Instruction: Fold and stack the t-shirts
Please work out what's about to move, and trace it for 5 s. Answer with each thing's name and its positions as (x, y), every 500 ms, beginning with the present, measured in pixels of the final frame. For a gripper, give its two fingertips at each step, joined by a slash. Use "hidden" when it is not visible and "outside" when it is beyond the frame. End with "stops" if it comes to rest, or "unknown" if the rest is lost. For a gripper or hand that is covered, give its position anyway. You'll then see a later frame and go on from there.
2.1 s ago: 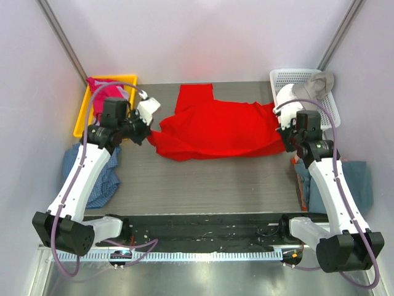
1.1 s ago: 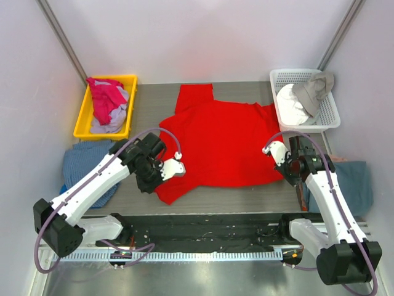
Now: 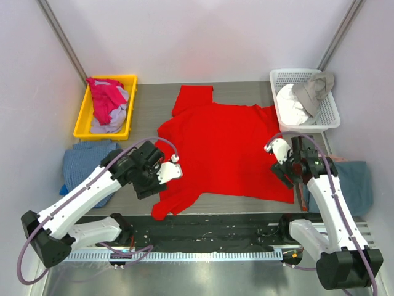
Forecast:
red t-shirt: (217, 150) (217, 150) (217, 150) (217, 150) (215, 148) (213, 146) (210, 144) (209, 143) stops
robot's left gripper: (145, 180)/(149, 194) (147, 105)/(164, 117) (168, 89)/(183, 98) (169, 91)/(182, 101) (168, 89)/(180, 100) (160, 87)/(171, 98) (151, 83)/(162, 94) (147, 82)/(160, 93) (131, 80)/(149, 93) (146, 144)/(157, 162) (147, 154)/(155, 170)
robot's right gripper: (286, 181)/(299, 169) (274, 116)/(292, 110) (259, 104)/(275, 98) (257, 116)/(272, 111) (259, 113)/(276, 108) (261, 113)/(278, 108) (260, 116)/(277, 111) (256, 122)/(272, 116) (255, 143)/(268, 136) (261, 163)/(272, 153) (262, 169)/(272, 160)

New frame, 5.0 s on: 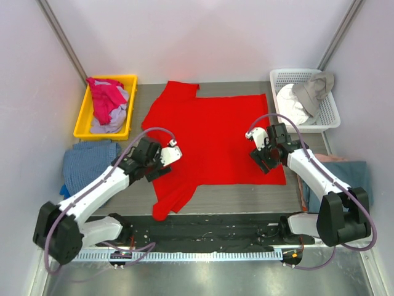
robot's left gripper: (146, 155)/(155, 171) (151, 144)/(159, 158) (146, 150)/(153, 164) (142, 154)/(149, 168) (141, 144)/(151, 159) (144, 185)/(149, 201) (145, 195)/(146, 212) (155, 201)/(152, 217) (160, 199)/(159, 214) (158, 205)/(158, 208) (159, 201)/(159, 201)
robot's right gripper: (262, 169)/(272, 160) (263, 171)/(273, 162) (263, 172)/(273, 162) (263, 171)/(274, 162) (263, 173)/(274, 163) (264, 175)/(274, 166) stops

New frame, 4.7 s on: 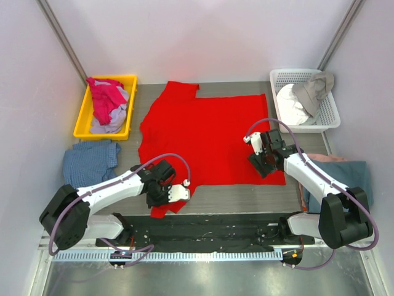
red t-shirt: (206, 142) (205, 142) (205, 142) (205, 142) (205, 142) (204, 142) (203, 143) (202, 146) (201, 142) (202, 137) (202, 134)
robot's left gripper: (158, 206)/(158, 206) (159, 200)/(159, 200) (158, 199)/(158, 199) (157, 198)/(157, 198) (156, 197)/(156, 197) (155, 197)/(155, 197) (151, 199)/(151, 200) (148, 200)/(148, 200) (154, 183)/(154, 183) (154, 162)/(154, 162) (153, 150)/(153, 150)
robot's right gripper: (261, 173)/(272, 165) (263, 178)/(273, 170) (274, 182)/(283, 173) (279, 187)/(286, 179) (280, 187)/(286, 180) (282, 179)/(282, 179) (281, 182)/(281, 182) (282, 181)/(282, 181) (278, 163)/(278, 163) (275, 154)/(275, 154) (277, 150)/(277, 150)

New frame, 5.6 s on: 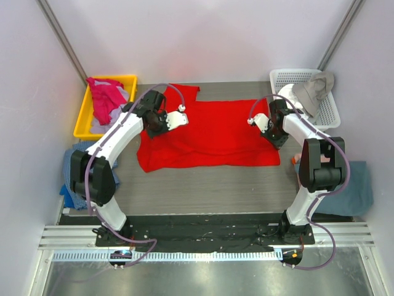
robot's left gripper: (158, 134)/(158, 134) (158, 134)/(158, 134) (154, 132)/(154, 132) (155, 130)/(155, 130) (156, 125)/(156, 125) (156, 124)/(156, 124) (157, 119)/(157, 119) (157, 117)/(158, 119) (155, 121)/(159, 133) (164, 129)/(167, 141) (166, 131)/(169, 144)
robot's right gripper: (277, 148)/(277, 148) (276, 146)/(276, 146) (275, 138)/(275, 138) (274, 139)/(274, 139) (271, 138)/(272, 137) (272, 144)/(273, 142) (273, 145)/(275, 143) (273, 146)/(276, 143) (273, 148)/(276, 145) (272, 151)/(277, 145) (272, 149)/(278, 143)

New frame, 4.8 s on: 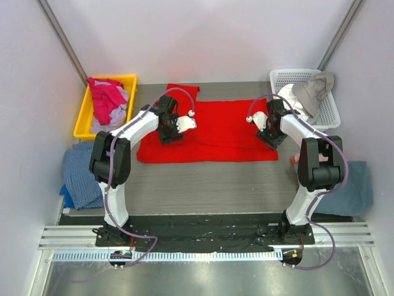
robot's right gripper: (272, 149)/(278, 143) (271, 149)/(277, 143) (269, 150)/(274, 145) (269, 148)/(272, 144) (270, 146)/(270, 146) (270, 134)/(270, 134) (269, 134)/(272, 132) (269, 135)/(273, 130) (267, 130)/(271, 125) (262, 147)/(266, 142) (264, 156)/(268, 151)

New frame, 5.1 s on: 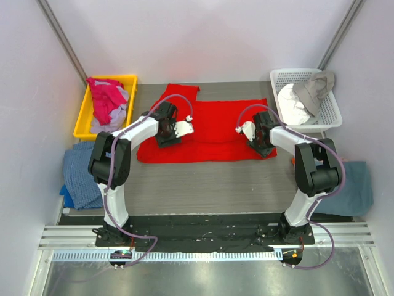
robot's left gripper: (161, 134)/(164, 146) (161, 133)/(164, 144) (163, 134)/(166, 144) (163, 136)/(166, 146) (163, 137)/(166, 147) (164, 139)/(165, 145) (166, 138)/(166, 138) (171, 122)/(171, 122) (174, 114)/(174, 114) (178, 112)/(179, 113) (179, 110)/(181, 117)
robot's right gripper: (264, 156)/(268, 151) (258, 150)/(262, 144) (255, 148)/(259, 143) (256, 150)/(260, 145) (257, 151)/(261, 146) (257, 152)/(261, 146) (258, 155)/(262, 150) (259, 157)/(263, 152) stops

